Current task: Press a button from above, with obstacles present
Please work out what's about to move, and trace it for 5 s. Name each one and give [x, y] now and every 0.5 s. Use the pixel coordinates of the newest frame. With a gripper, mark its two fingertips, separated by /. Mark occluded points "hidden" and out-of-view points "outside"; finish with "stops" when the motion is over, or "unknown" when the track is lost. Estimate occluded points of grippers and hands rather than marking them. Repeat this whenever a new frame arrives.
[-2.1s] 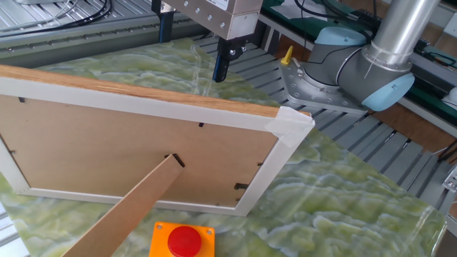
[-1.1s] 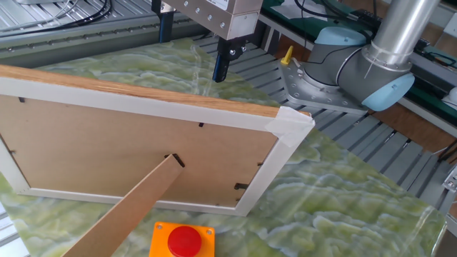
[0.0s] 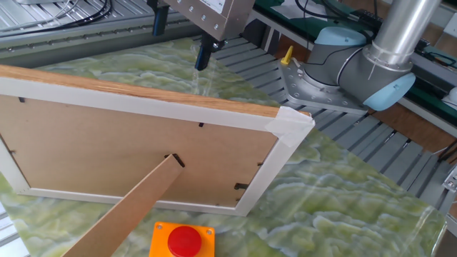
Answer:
robot gripper: [157, 34]/[200, 69] [165, 38]/[192, 62] [172, 39]/[191, 55] [184, 36]/[197, 46] [195, 34]/[203, 38] [191, 31]/[199, 35] [185, 27]/[193, 32] [180, 22]/[189, 27] [177, 8]/[187, 14] outside outside

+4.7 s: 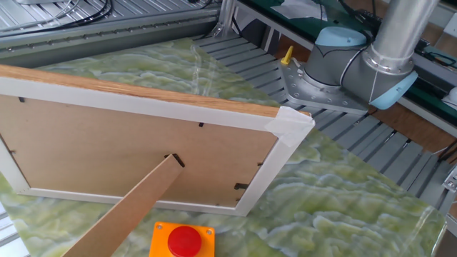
robot gripper: outside [179, 11]/[191, 19] [173, 10]/[185, 17] [166, 8]/[179, 16] [164, 27]/[177, 36] [161, 70]/[175, 79] [161, 115]/[175, 125] [164, 142]/[178, 152] [165, 152]/[178, 162] [165, 155]/[179, 165] [167, 152]/[181, 162]

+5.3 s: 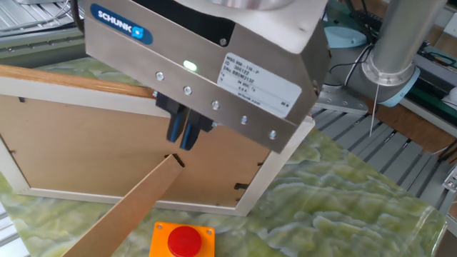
robot gripper: [171, 141]/[185, 149] [168, 152]/[182, 162] [160, 178]/[173, 187] [152, 207]/[166, 217] [145, 237]/[158, 246] [156, 234]/[169, 243] [161, 236]/[174, 243] [156, 241]/[169, 248] [161, 241]/[173, 248] [169, 243]/[180, 250] [176, 246]/[186, 252]

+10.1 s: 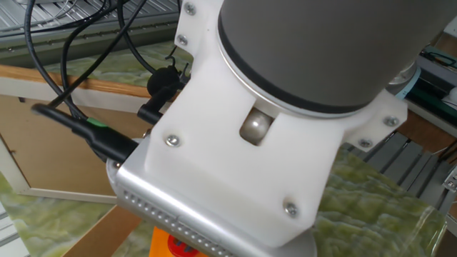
robot gripper: [176, 245]/[187, 251] [176, 244]/[186, 251] [176, 239]/[187, 245] [177, 233]/[188, 240] [178, 228]/[189, 234] [177, 231]/[188, 238] [176, 238]/[186, 245] stops

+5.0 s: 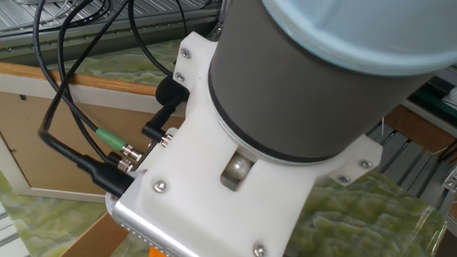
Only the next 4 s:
robot gripper: [176, 241]/[187, 248] [178, 243]/[189, 249] [187, 234]/[198, 241] [194, 217]/[206, 224] [195, 200]/[207, 207] [187, 201]/[200, 208] [178, 194]/[192, 203] [176, 161]/[190, 170] [175, 128]/[189, 137]

